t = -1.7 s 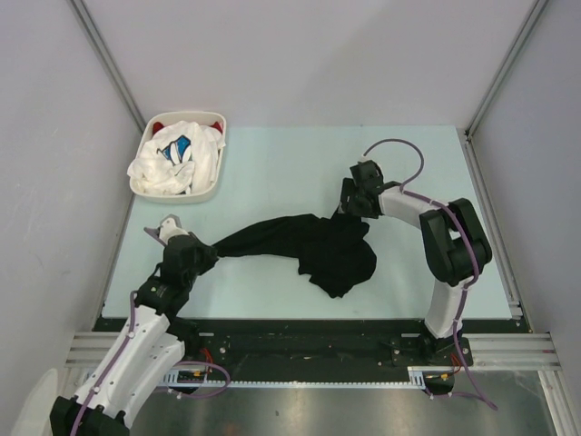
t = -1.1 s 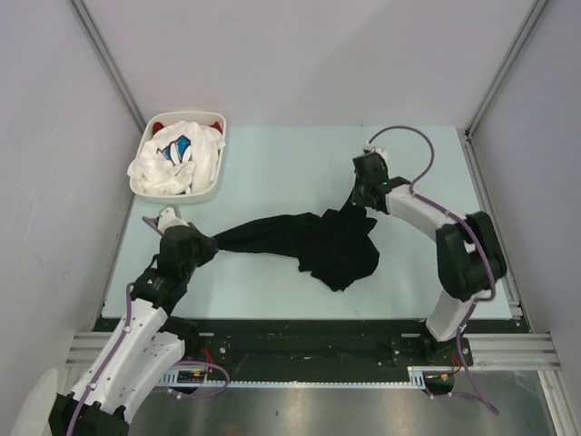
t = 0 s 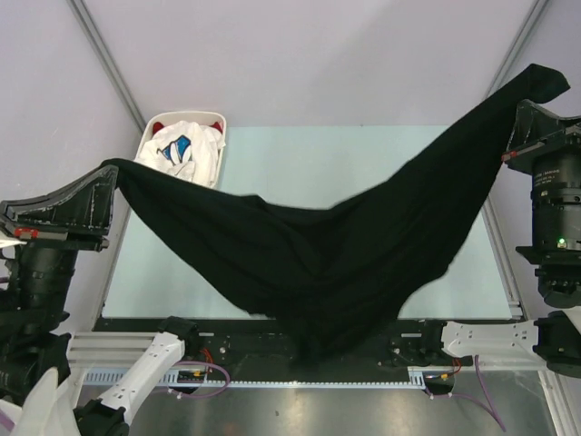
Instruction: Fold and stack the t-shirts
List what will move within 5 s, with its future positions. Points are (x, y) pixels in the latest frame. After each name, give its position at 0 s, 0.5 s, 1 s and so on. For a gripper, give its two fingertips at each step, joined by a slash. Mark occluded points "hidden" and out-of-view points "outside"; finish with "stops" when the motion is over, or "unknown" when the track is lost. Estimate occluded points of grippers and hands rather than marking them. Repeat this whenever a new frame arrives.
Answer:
black t-shirt with blue star logo: (340, 240) (328, 241) (316, 242) (318, 243) (320, 243) (320, 243) (320, 243) (312, 236) (295, 222) (287, 220) (299, 229)
robot's left gripper: (114, 157)/(114, 157) (172, 153)/(172, 153) (205, 190)/(205, 190) (198, 198)/(198, 198) (203, 217)/(203, 217) (196, 222)/(196, 222) (197, 222)/(197, 222) (198, 222)/(198, 222) (192, 185)/(192, 185) (137, 145)/(137, 145) (88, 156)/(88, 156)
robot's right gripper: (519, 100)/(519, 100) (480, 103)/(480, 103) (414, 162)/(430, 166) (310, 199)/(346, 191) (285, 329)/(305, 303) (262, 343)/(282, 319) (259, 328)/(277, 309) (274, 310)/(274, 310) (340, 185)/(340, 185) (392, 125)/(392, 125) (425, 84)/(425, 84)

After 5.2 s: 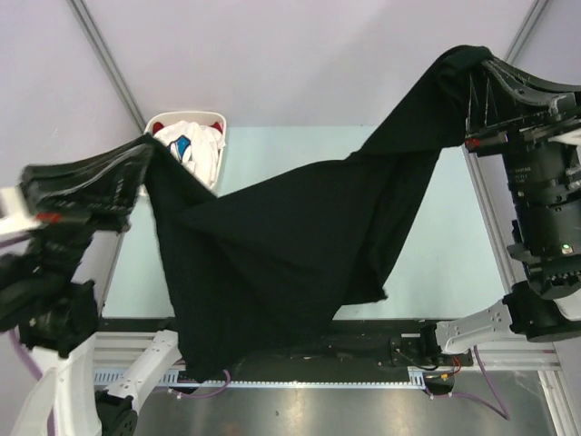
black t-shirt with blue star logo: (304, 234) (309, 213) (337, 203) (357, 206) (341, 253) (342, 244) (325, 211) (316, 207) stops
robot's left gripper: (148, 134)/(148, 134) (200, 137)/(200, 137) (210, 100)/(210, 100) (138, 143)/(138, 143) (203, 119)/(203, 119) (250, 158)/(250, 158) (234, 124)/(234, 124) (223, 113)/(232, 108) (216, 140)/(238, 127) (237, 213)/(261, 204) (232, 233)/(257, 223)
robot's right gripper: (462, 51)/(462, 51) (375, 91)/(375, 91) (497, 36)/(497, 36) outside (513, 61)/(513, 61) (403, 120)/(403, 120) (388, 95)/(388, 95) (360, 98)/(375, 98) (361, 106)/(391, 106) (353, 188)/(383, 188) (354, 223)/(383, 223)

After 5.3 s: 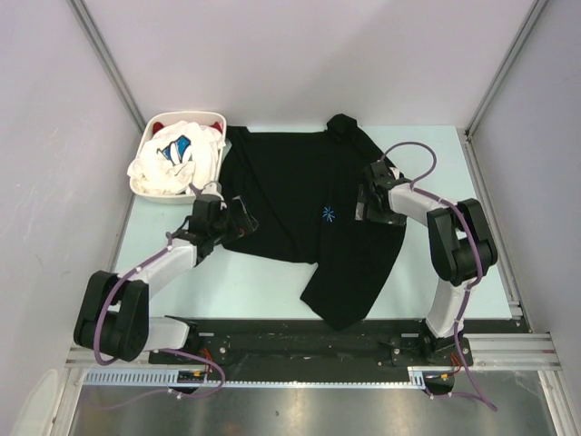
black t-shirt with blue star logo: (315, 210) (316, 210) (317, 210) (330, 212) (338, 214) (338, 214) (336, 215) (329, 218) stops
robot's left gripper: (231, 232)/(256, 222) (230, 230)/(255, 220) (228, 230)/(253, 220) (226, 233)/(251, 223) (225, 247)/(251, 237) (227, 242)/(251, 231) (236, 243)/(236, 243) (226, 265)/(226, 265) (212, 256)/(236, 240) (221, 225)/(247, 212) (225, 221)/(251, 209)
robot's right gripper: (365, 220)/(393, 224) (380, 216)/(406, 222) (394, 218)/(394, 218) (432, 226)/(432, 226) (405, 198)/(435, 209) (380, 196)/(412, 202) (382, 192)/(415, 198) (384, 193)/(418, 199) (383, 165)/(413, 174) (364, 139)/(389, 147) (370, 136)/(391, 143)

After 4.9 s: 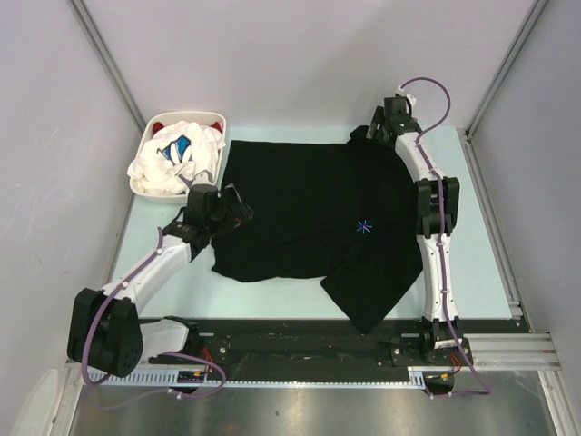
robot's right gripper: (373, 136)/(395, 143) (357, 129)/(375, 136) (354, 139)/(370, 145) (361, 143)/(371, 147) (370, 128)/(383, 134) (374, 127)/(398, 136) (385, 134)/(411, 141) (383, 153)/(403, 155) (380, 152)/(393, 152) (388, 147)/(393, 147) (385, 152)/(394, 152)

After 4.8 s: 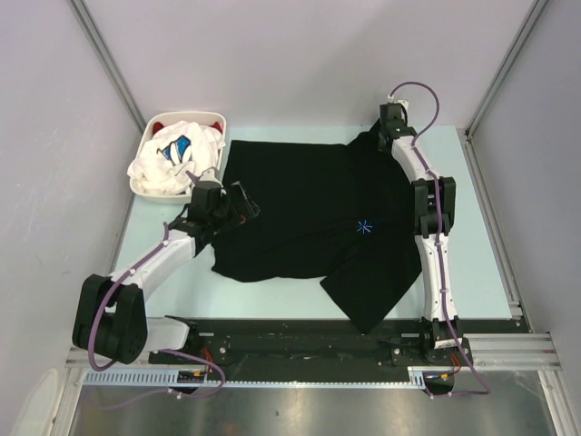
robot's right gripper: (389, 147)/(397, 148) (382, 156)/(391, 156) (377, 151)/(387, 151) (380, 146)/(390, 146) (380, 152)/(389, 152) (381, 153)/(387, 153) (392, 151)/(392, 151) (414, 139)/(425, 142) (394, 129)/(420, 137) (385, 122)/(405, 135) (380, 134)/(390, 144)

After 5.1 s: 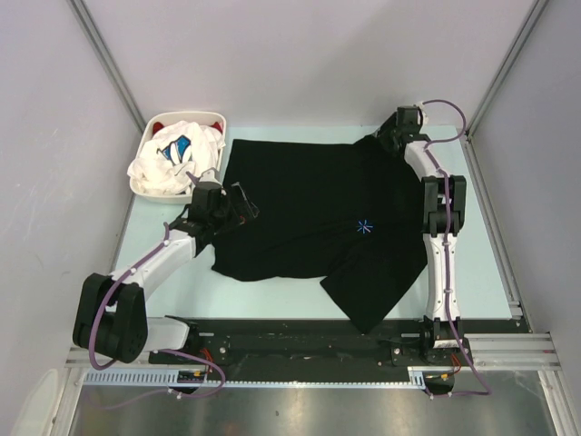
robot's left gripper: (231, 220)/(256, 209) (231, 221)/(256, 209) (230, 220)/(255, 209) (225, 221)/(251, 210) (204, 209)/(232, 200) (204, 233)/(232, 223) (206, 271)/(231, 256) (212, 276)/(225, 266) (216, 265)/(216, 265) (210, 257)/(210, 257) (205, 257)/(205, 257)
robot's right gripper: (375, 135)/(385, 146) (376, 140)/(379, 143) (368, 132)/(368, 132) (352, 107)/(366, 121) (395, 75)/(428, 84) (360, 225)/(393, 229) (352, 263)/(384, 269) (354, 266)/(385, 271) (356, 269)/(388, 275) (361, 299)/(392, 304) (357, 329)/(385, 333)

